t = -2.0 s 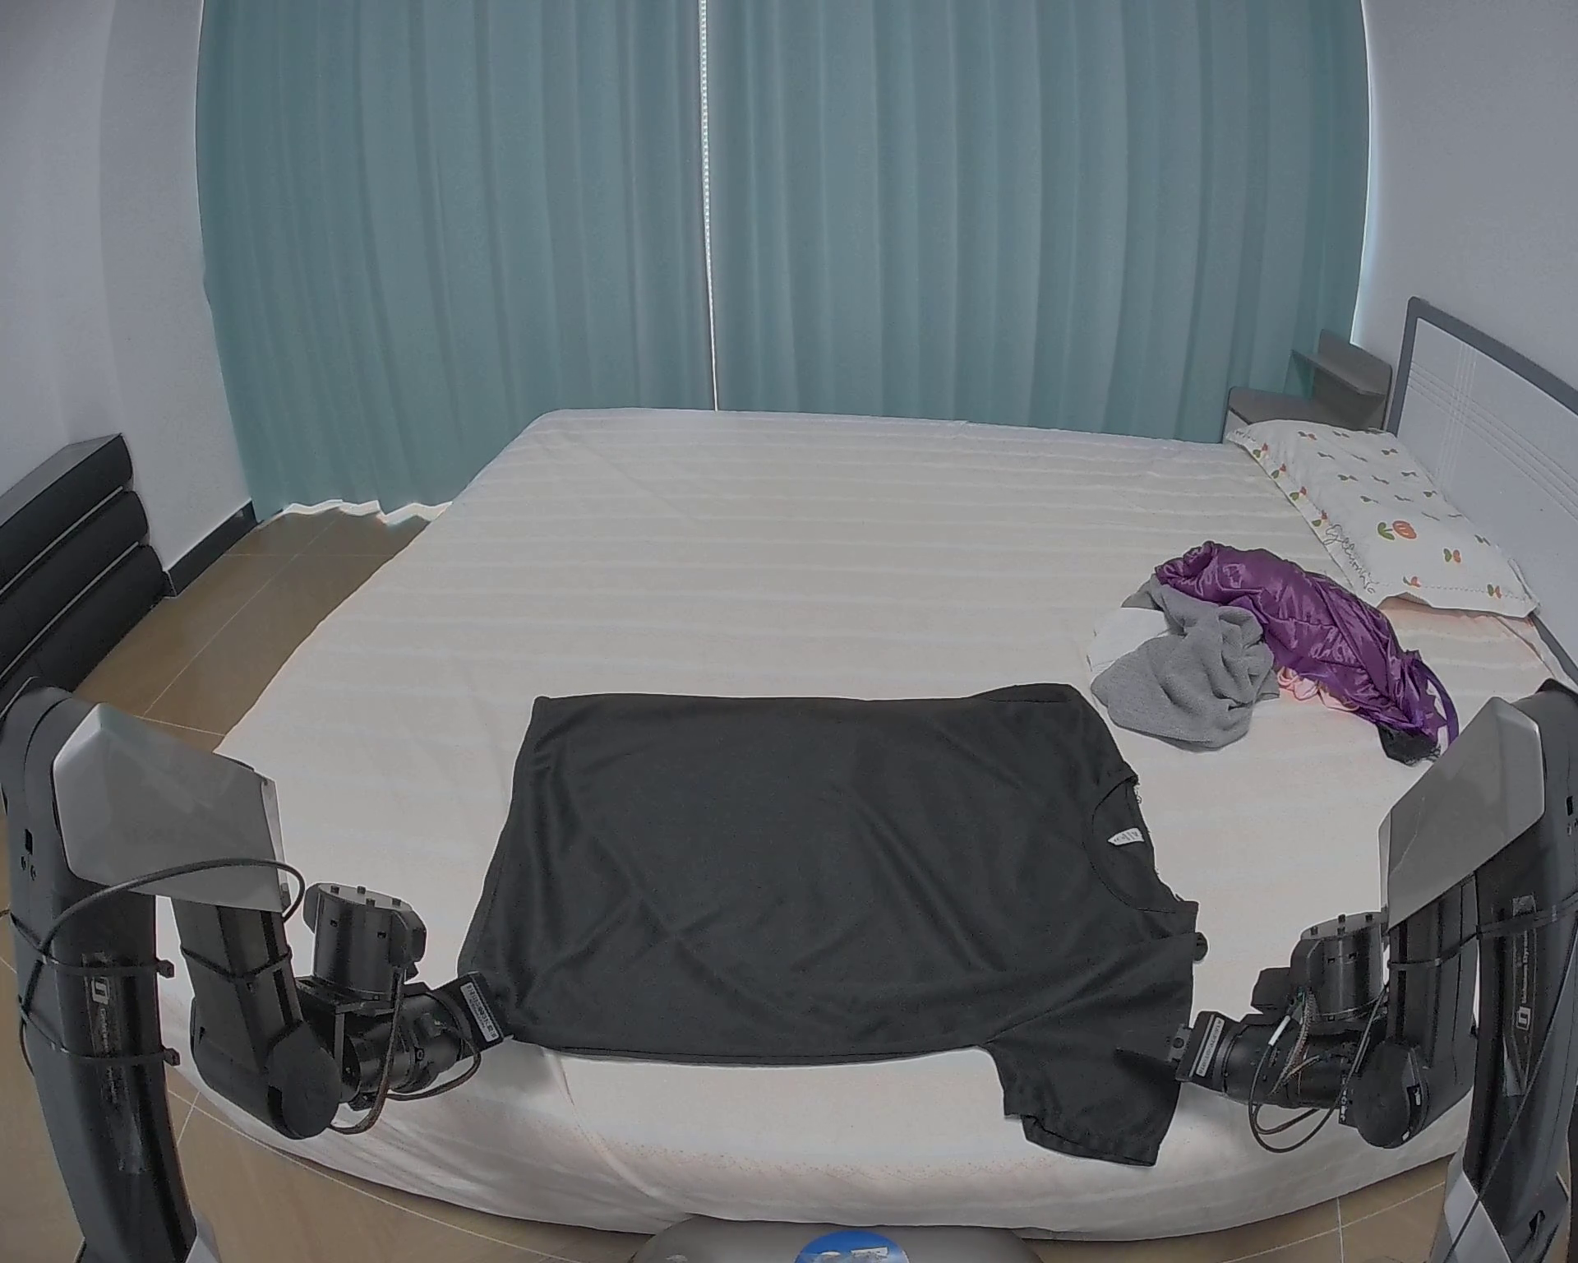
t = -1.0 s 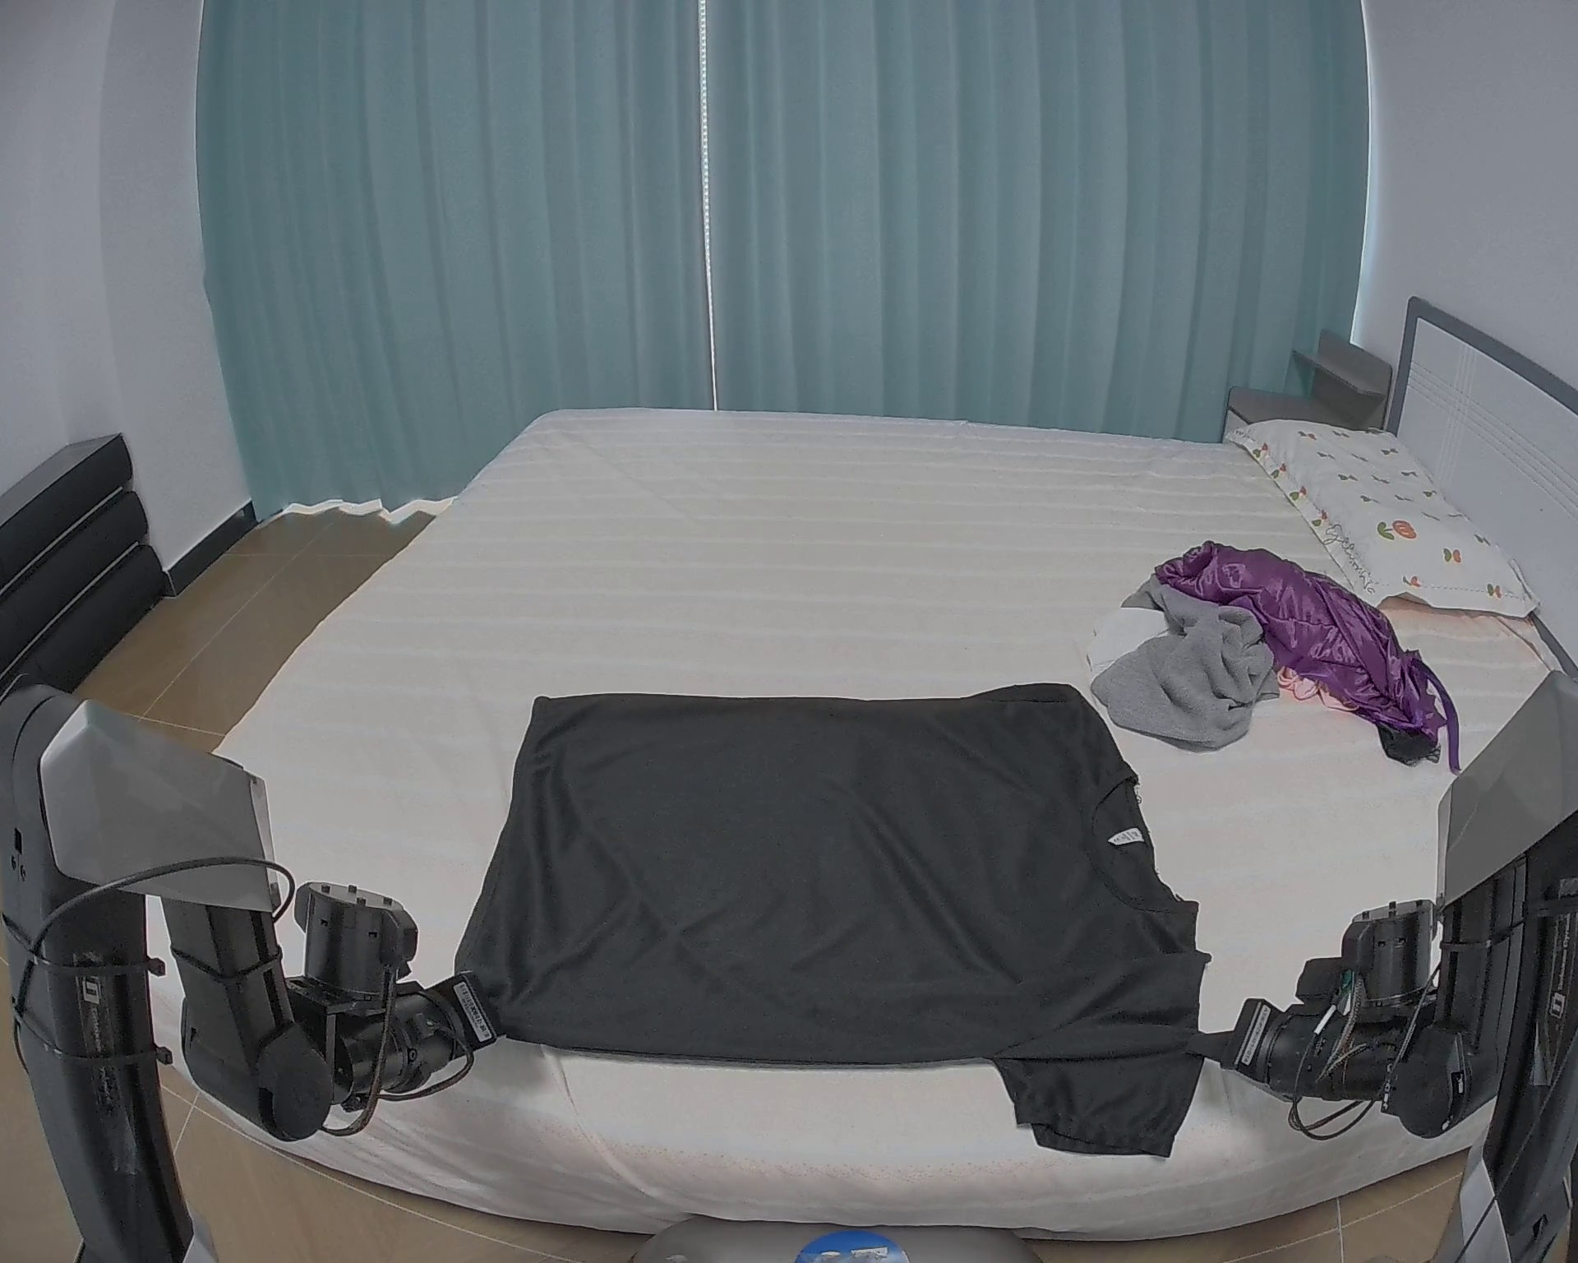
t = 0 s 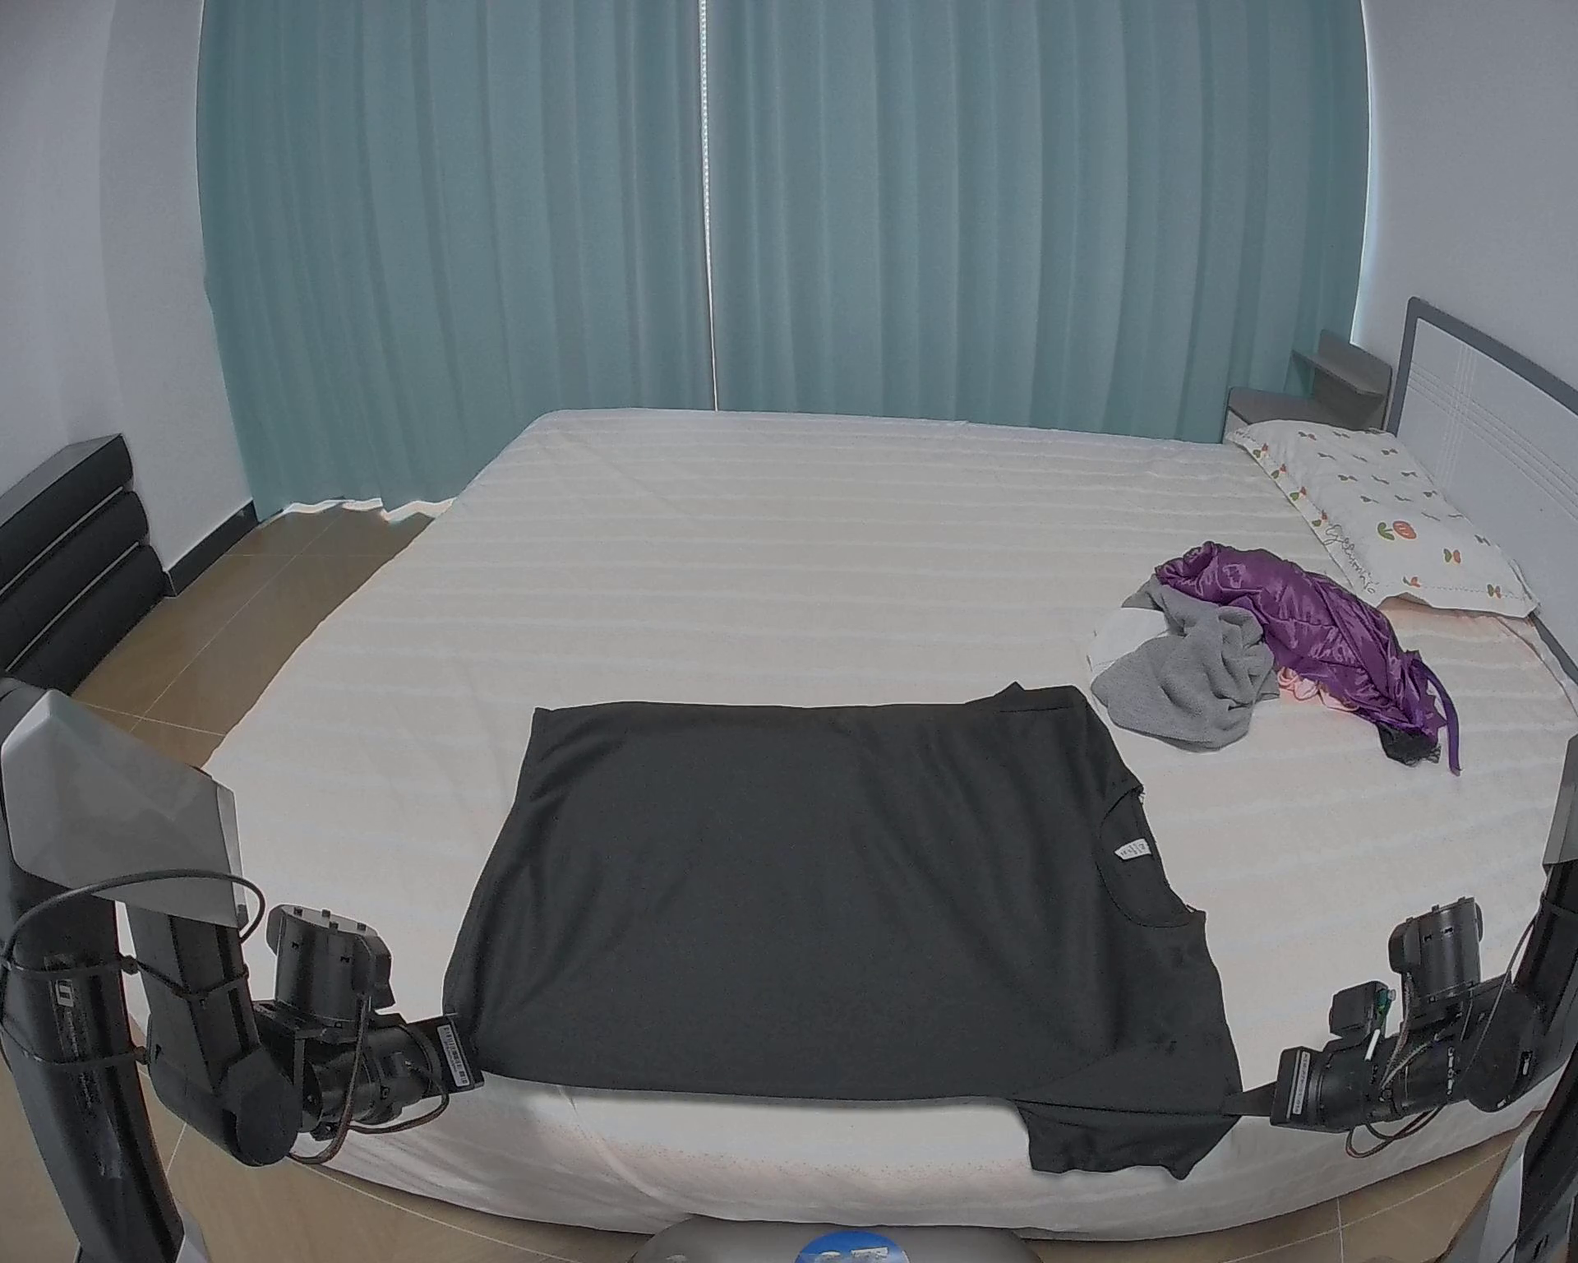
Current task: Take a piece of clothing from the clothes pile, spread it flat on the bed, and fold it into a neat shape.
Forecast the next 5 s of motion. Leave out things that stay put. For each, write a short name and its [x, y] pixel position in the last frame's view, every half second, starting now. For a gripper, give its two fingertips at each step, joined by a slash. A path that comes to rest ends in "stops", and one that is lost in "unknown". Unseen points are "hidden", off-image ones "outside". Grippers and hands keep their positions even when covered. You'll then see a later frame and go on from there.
black T-shirt: [851, 910] [852, 929] [854, 944] [858, 950] [862, 955] [861, 950] [857, 937] [855, 929] stops
robot's left gripper: [459, 1044]/[465, 1043] [449, 1065]/[456, 1064] [437, 1093]/[444, 1094] [427, 1154]/[435, 1155] [427, 1101]/[434, 1102] [433, 987]/[439, 986] [440, 974]/[446, 973] [470, 949]/[476, 947] [484, 946]/[490, 944] [450, 958]/[539, 914] [429, 942]/[507, 874]
robot's right gripper: [1228, 1107]/[1231, 1108] [1239, 1128]/[1243, 1128] [1253, 1147]/[1257, 1147] [1263, 1170]/[1267, 1169] [1273, 1144]/[1277, 1143] [1274, 1028]/[1278, 1029] [1268, 1008]/[1272, 1008] [1231, 965]/[1234, 966] [1201, 959]/[1205, 961] [1166, 941]/[1231, 984] [1193, 931]/[1243, 990]

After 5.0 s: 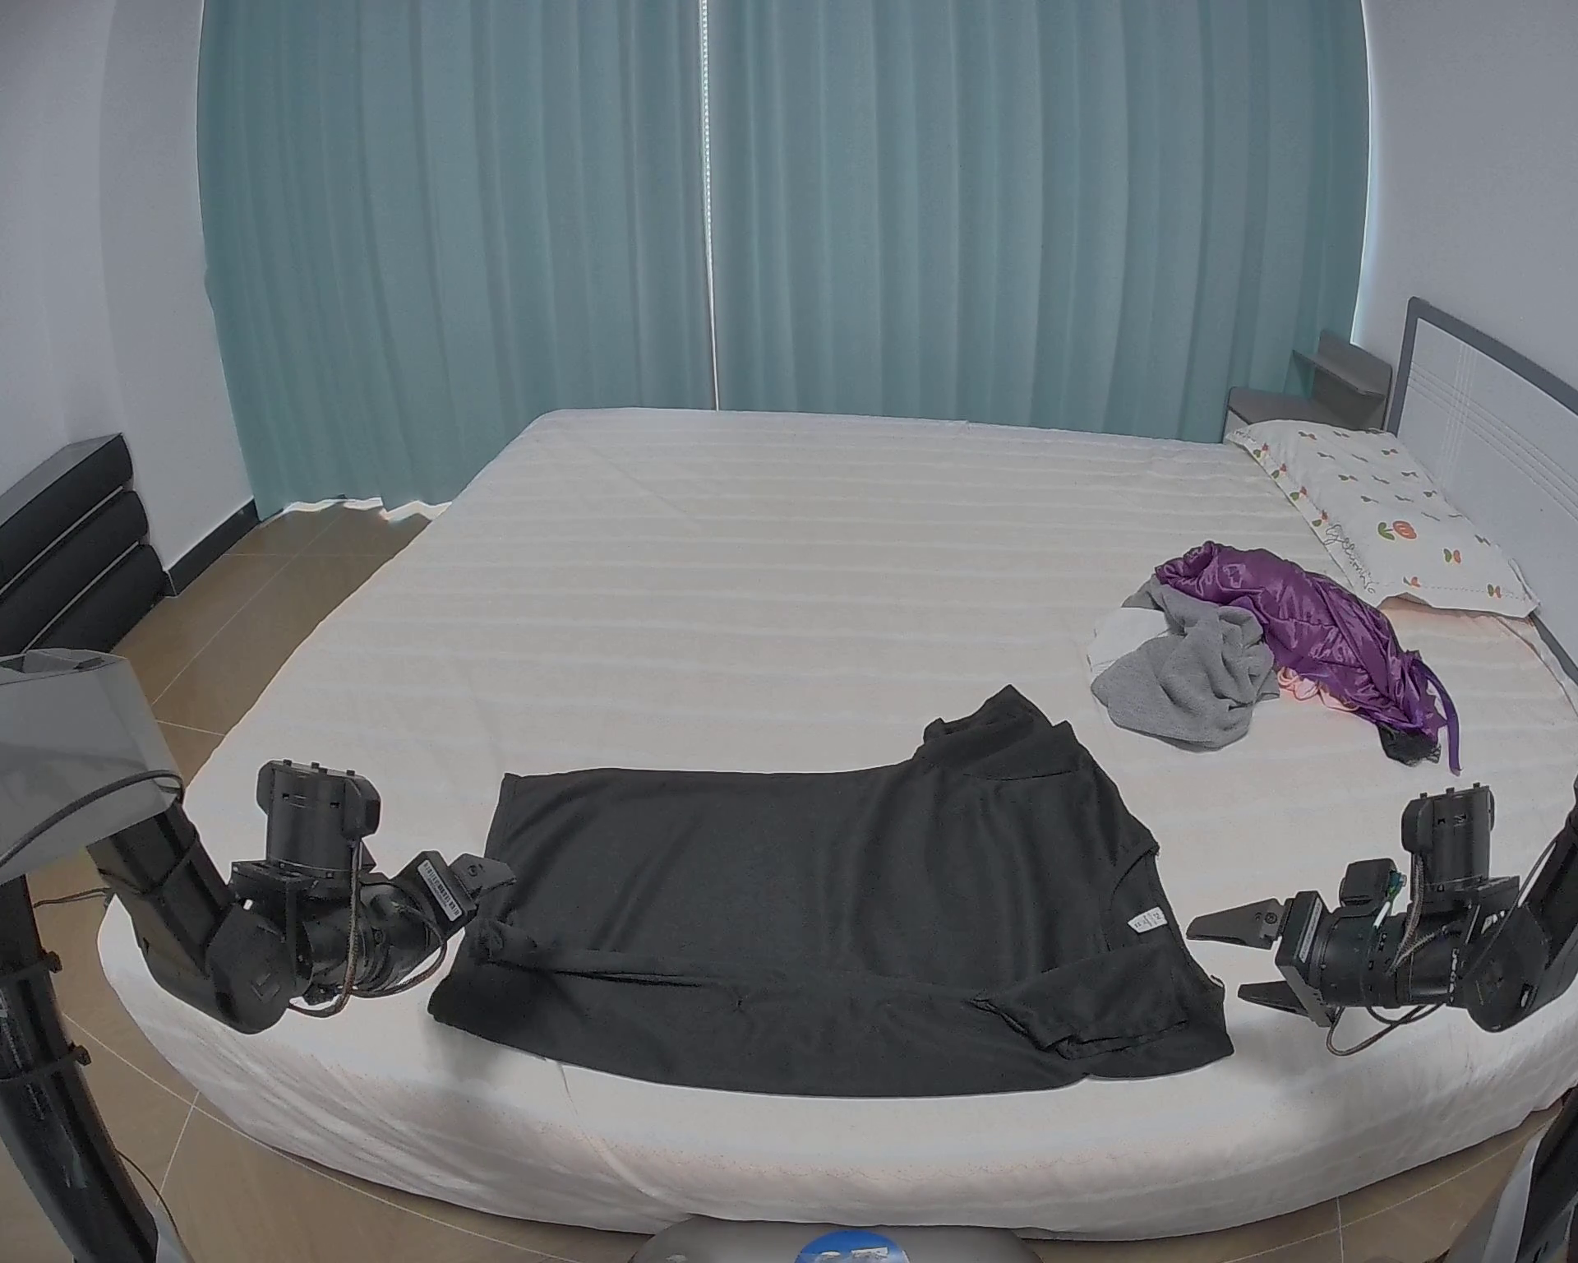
black T-shirt: [853, 925] [851, 957] stops
robot's left gripper: [429, 942]/[507, 874] [453, 990]/[531, 924] [470, 997]/[555, 938] [466, 943]/[533, 867] [440, 914]/[492, 826] [465, 987]/[540, 915] [507, 979]/[598, 918] [501, 981]/[593, 923] [490, 988]/[586, 936] [496, 905]/[574, 834] [490, 894]/[552, 814]
robot's right gripper: [1193, 931]/[1243, 990] [1187, 968]/[1228, 1030] [1181, 990]/[1223, 1053] [1179, 995]/[1222, 1056] [1178, 999]/[1221, 1060] [1177, 1003]/[1220, 1064] stops

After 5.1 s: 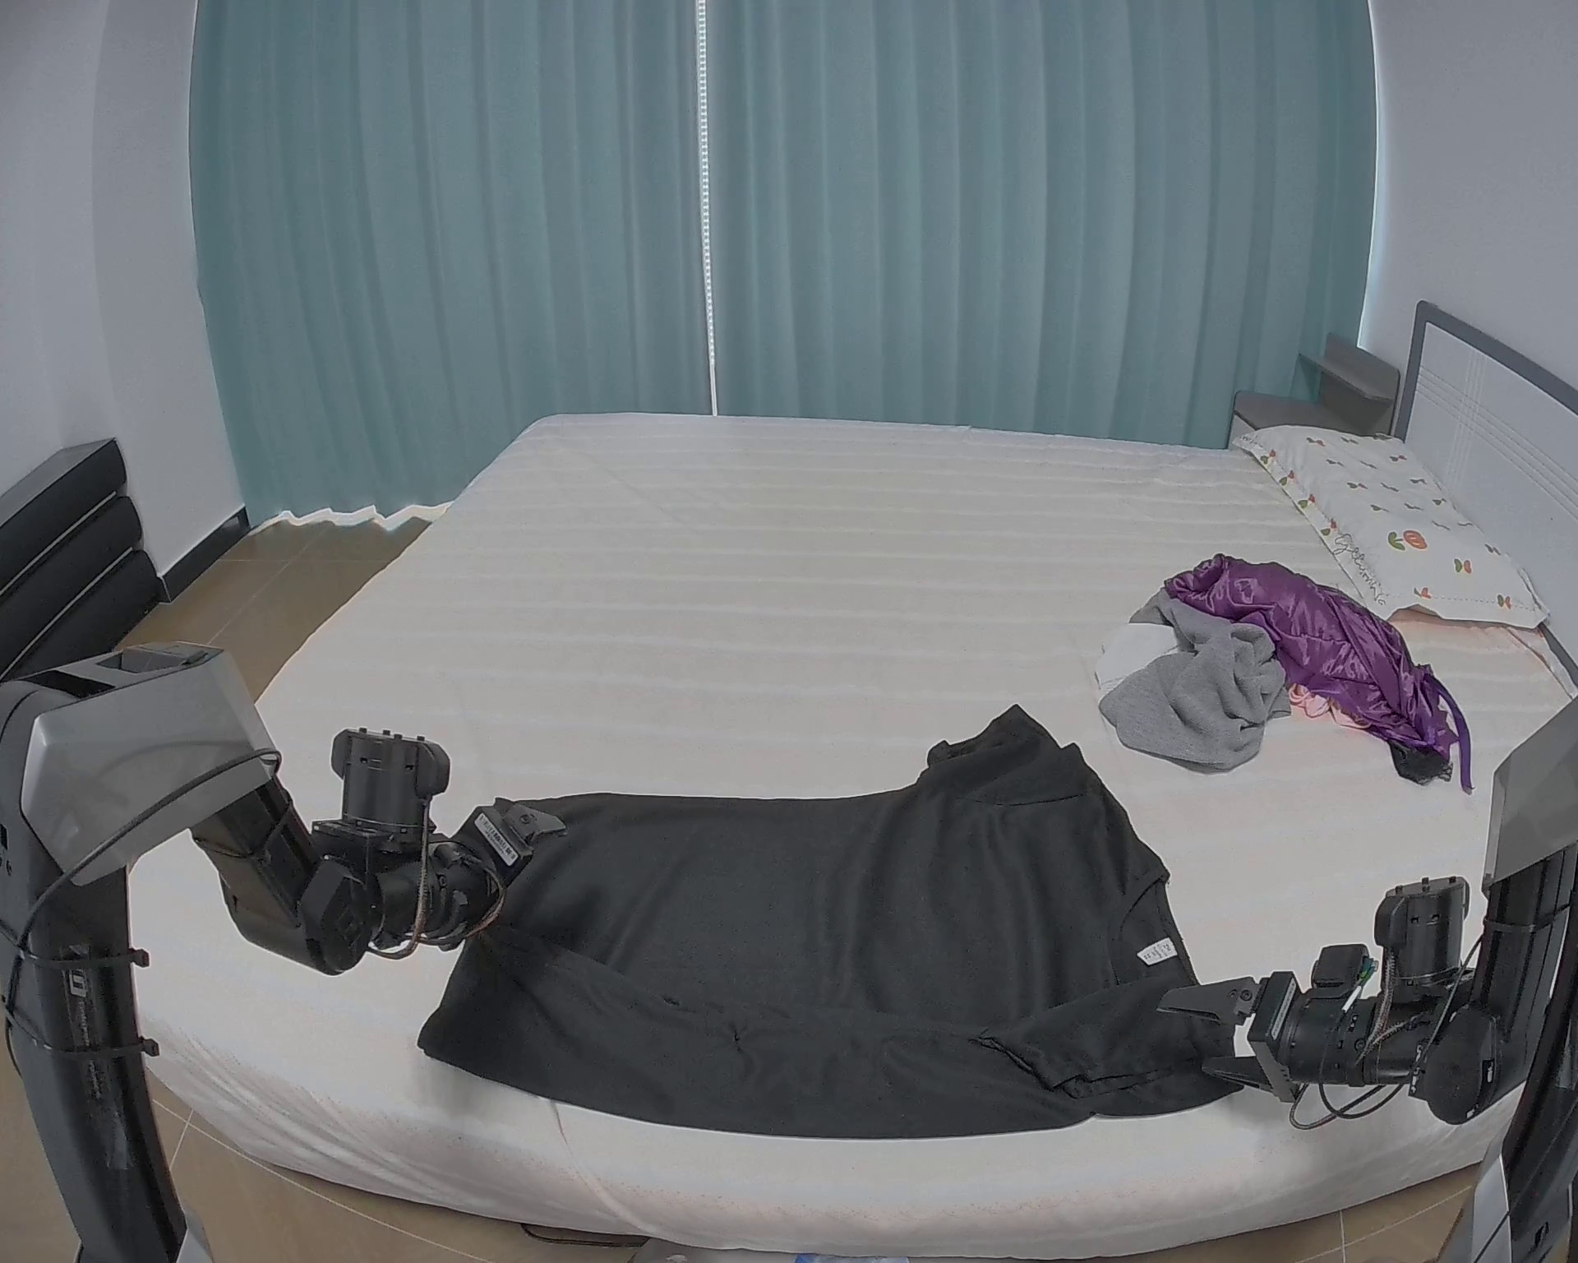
robot's left gripper: [487, 902]/[552, 826] [465, 922]/[544, 869] [493, 922]/[513, 910] [477, 924]/[482, 921] [471, 921]/[476, 917] [471, 921]/[476, 918] [467, 923]/[472, 920] [442, 937]/[447, 933] [411, 942]/[416, 938] [389, 982]/[394, 978] [383, 1012]/[388, 1009]
robot's right gripper: [1167, 1003]/[1208, 1062] [1166, 1003]/[1208, 1063] [1166, 1002]/[1208, 1061] [1152, 969]/[1199, 1021] [1138, 925]/[1191, 963] [1126, 961]/[1182, 989] [1165, 983]/[1168, 985] [1203, 989]/[1205, 991] [1233, 988]/[1235, 990] [1255, 999]/[1257, 1001] [1264, 1014]/[1266, 1016]

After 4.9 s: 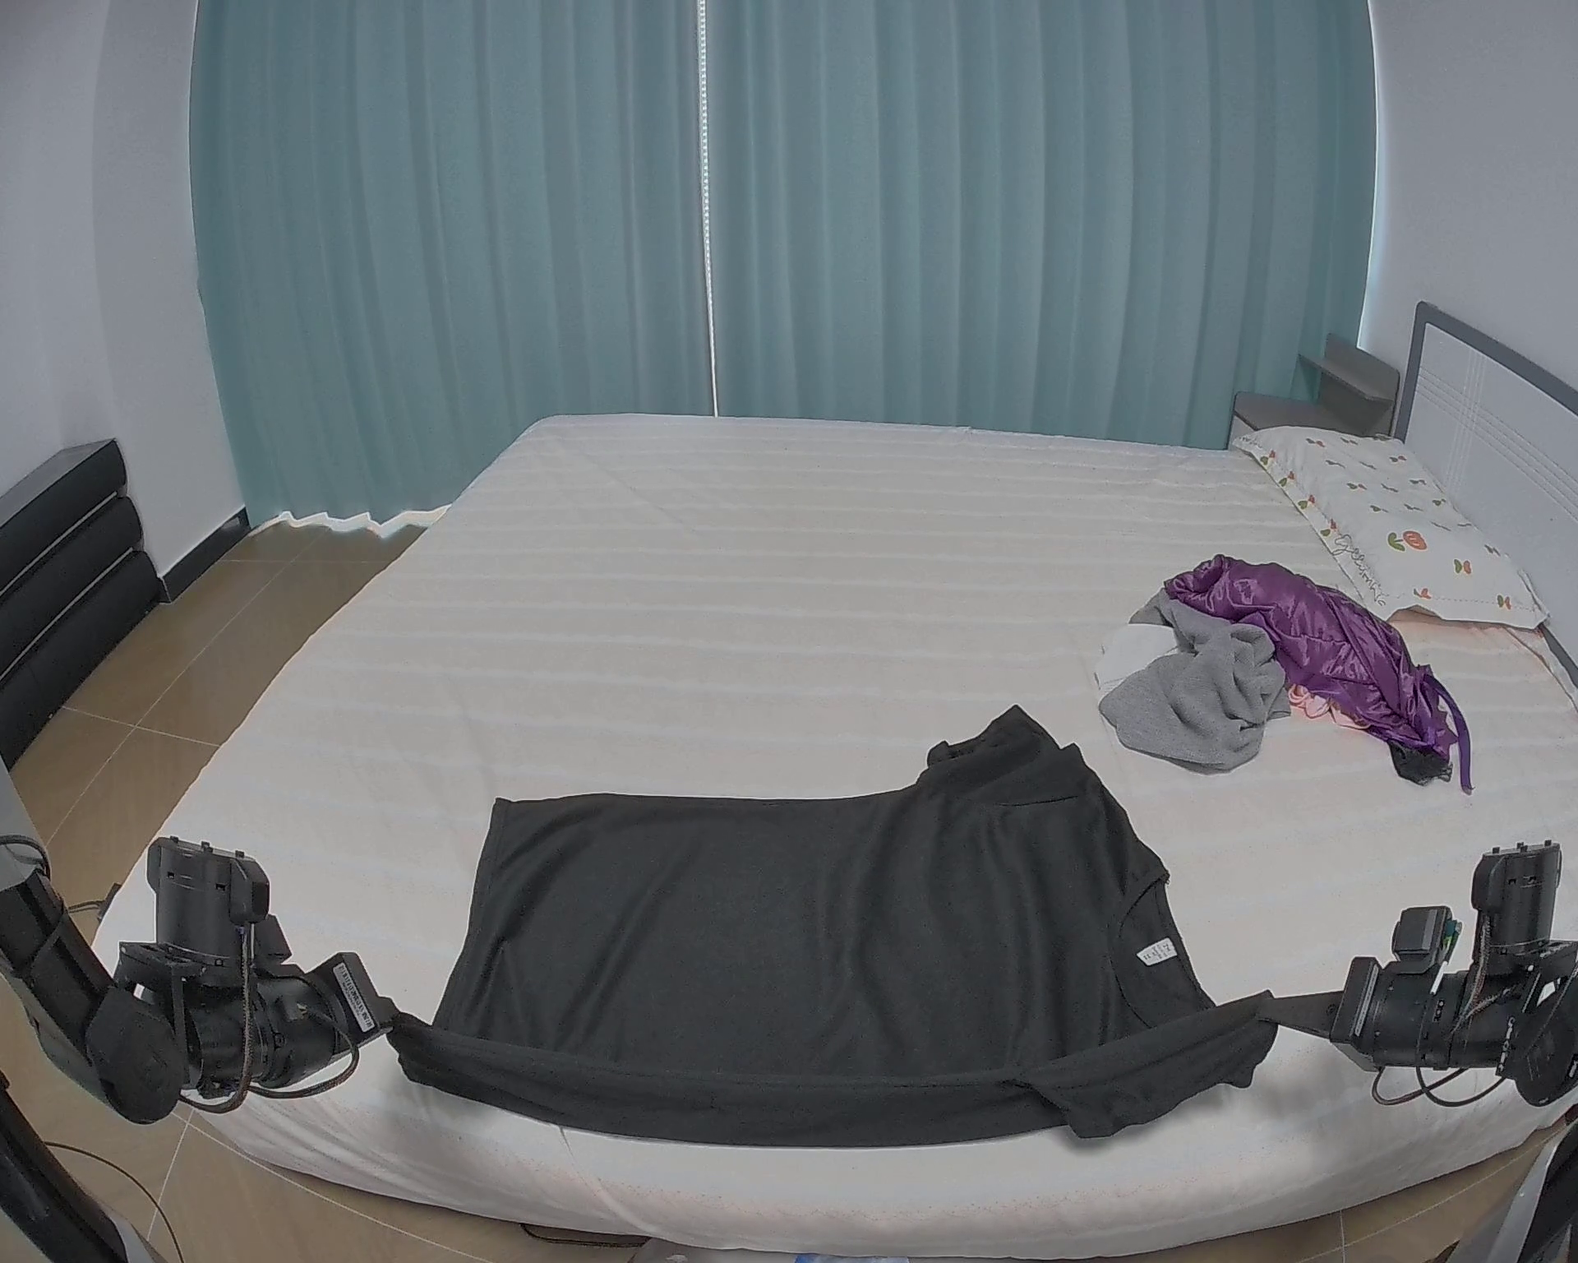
robot's left gripper: [385, 1009]/[390, 1006] [379, 1030]/[384, 1028] [373, 1024]/[378, 1021] [395, 968]/[400, 965] [431, 952]/[436, 949] [450, 955]/[455, 953] [432, 970]/[488, 940] [404, 991]/[482, 933] [415, 1019]/[480, 943] stops
robot's right gripper: [1263, 1011]/[1265, 1013] [1273, 1024]/[1276, 1026] [1277, 1025]/[1280, 1027] [1260, 970]/[1263, 972] [1228, 947]/[1231, 949] [1198, 951]/[1202, 953] [1162, 928]/[1215, 971] [1136, 939]/[1190, 1015] [1104, 969]/[1166, 1041] [1093, 988]/[1162, 1054] [1128, 1009]/[1132, 1012]

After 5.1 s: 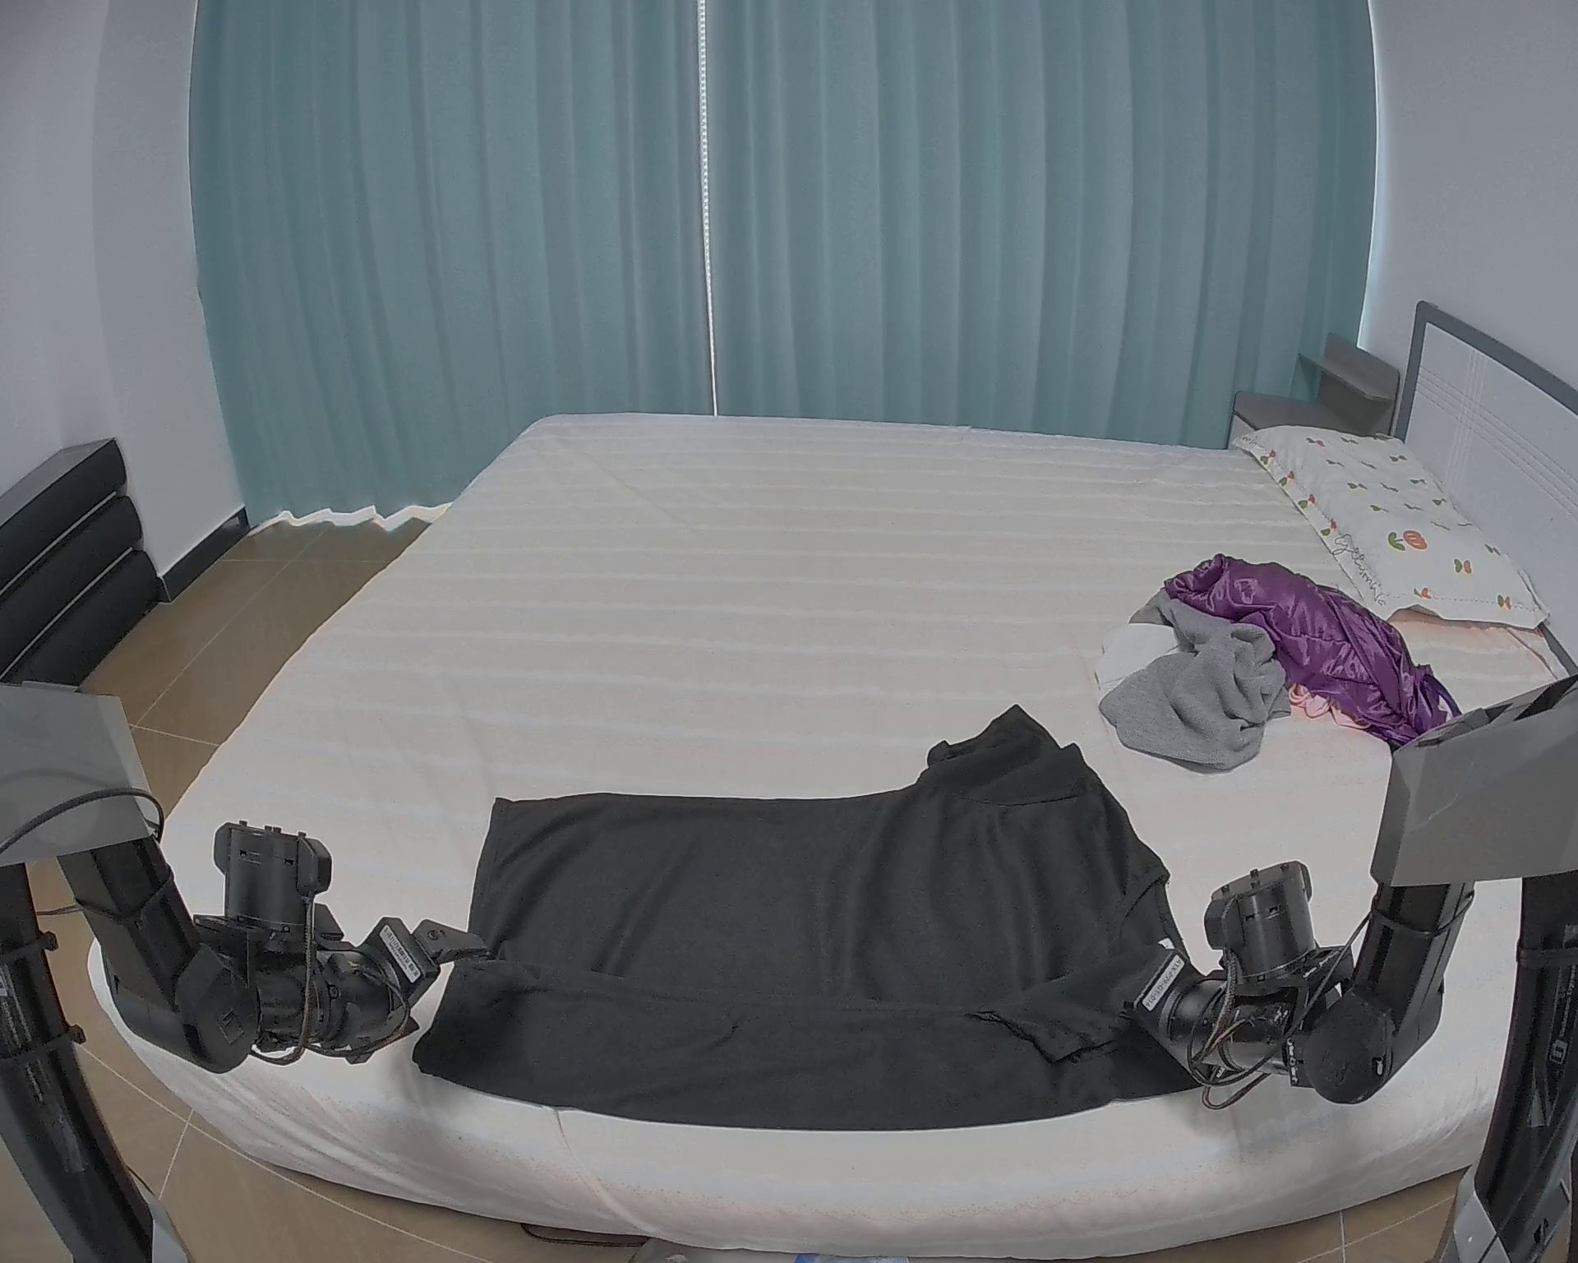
robot's left gripper: [414, 1019]/[479, 945] [413, 1020]/[478, 946] [413, 1022]/[478, 949] [413, 1020]/[477, 946] [401, 974]/[462, 897] [432, 828]/[492, 752] [493, 762]/[550, 697] [494, 799]/[551, 740] [488, 805]/[546, 746] [491, 816]/[551, 760] [501, 784]/[505, 781]
robot's right gripper: [1129, 1008]/[1133, 1011] [1144, 1017]/[1148, 1021] [1128, 1043]/[1172, 1079] [1130, 966]/[1196, 1030] [1136, 879]/[1174, 968] [1162, 878]/[1191, 969] [1161, 894]/[1188, 982] [1159, 907]/[1187, 994] stops

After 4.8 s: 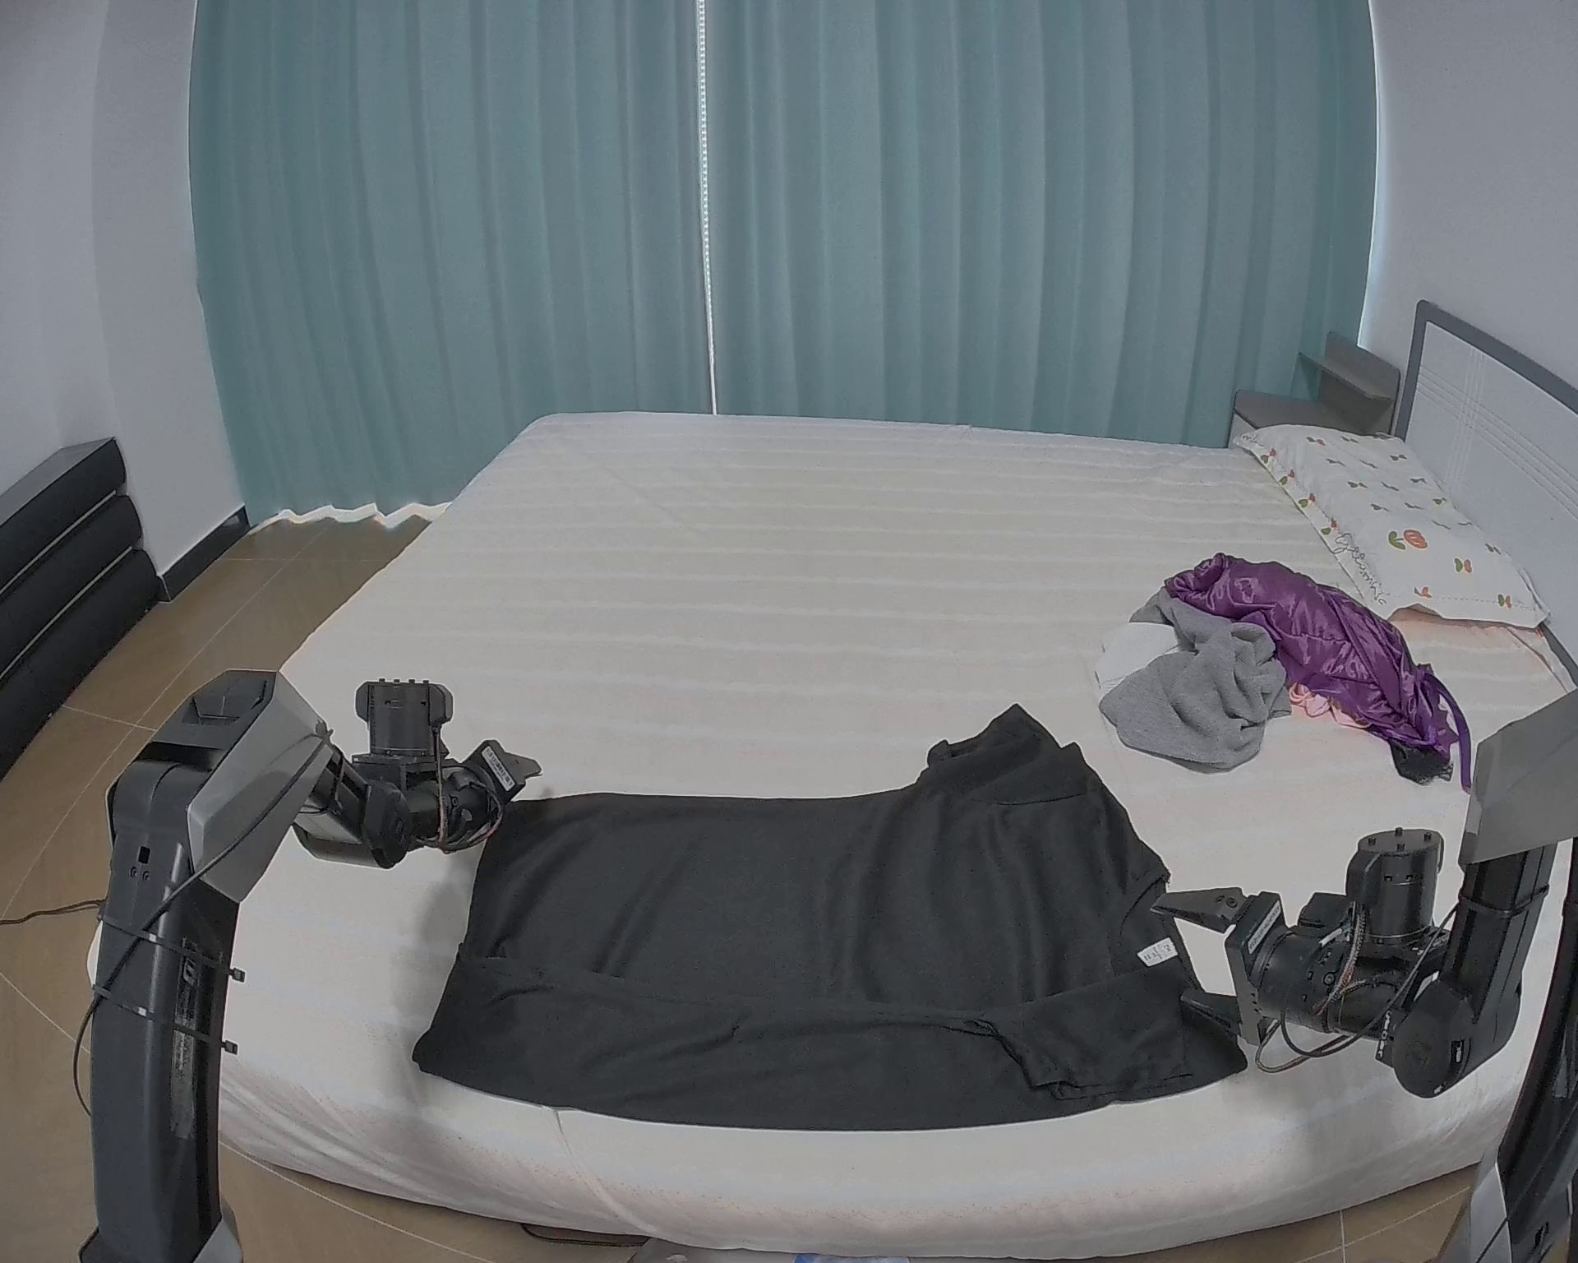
robot's left gripper: [495, 803]/[532, 769] [491, 778]/[495, 775] stops
robot's right gripper: [1159, 907]/[1187, 994] [1158, 907]/[1186, 994] [1155, 883]/[1183, 970] [1112, 796]/[1153, 877] [1047, 730]/[1112, 787] [1047, 712]/[1112, 761] [1062, 735]/[1089, 754] [1078, 744]/[1082, 746] [1060, 723]/[1098, 754] [1067, 740]/[1078, 748] [1080, 742]/[1083, 745]

